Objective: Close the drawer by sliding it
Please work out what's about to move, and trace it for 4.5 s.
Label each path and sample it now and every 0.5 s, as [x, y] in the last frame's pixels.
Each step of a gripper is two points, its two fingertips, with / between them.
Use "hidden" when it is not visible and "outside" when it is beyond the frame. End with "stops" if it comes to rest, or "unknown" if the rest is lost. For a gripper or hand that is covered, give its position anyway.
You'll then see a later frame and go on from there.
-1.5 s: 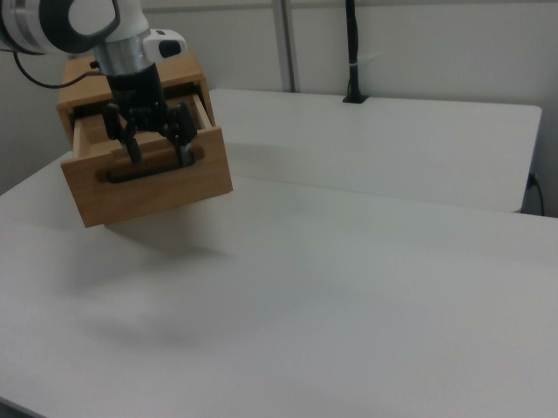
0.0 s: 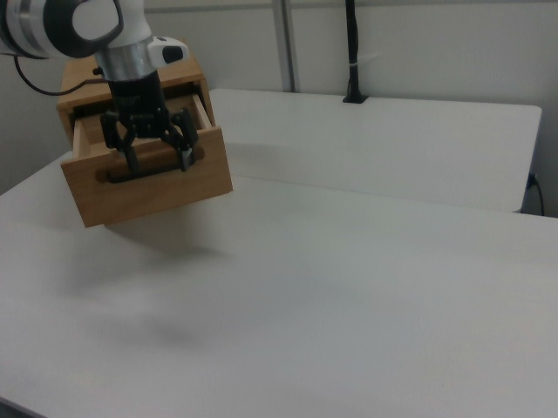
wooden drawer with dark handle: [145, 161] [144, 159] [144, 157] [142, 148] [140, 136] [140, 130] [139, 124] stops
gripper: [185, 170]/[138, 170] [172, 190]/[133, 193] [156, 200]/[155, 200] [159, 189]/[159, 189] [148, 172]/[148, 172] [150, 152]/[150, 152] [153, 143]/[152, 143] [165, 135]/[161, 130] [164, 138]/[146, 120] [147, 158]/[126, 143]

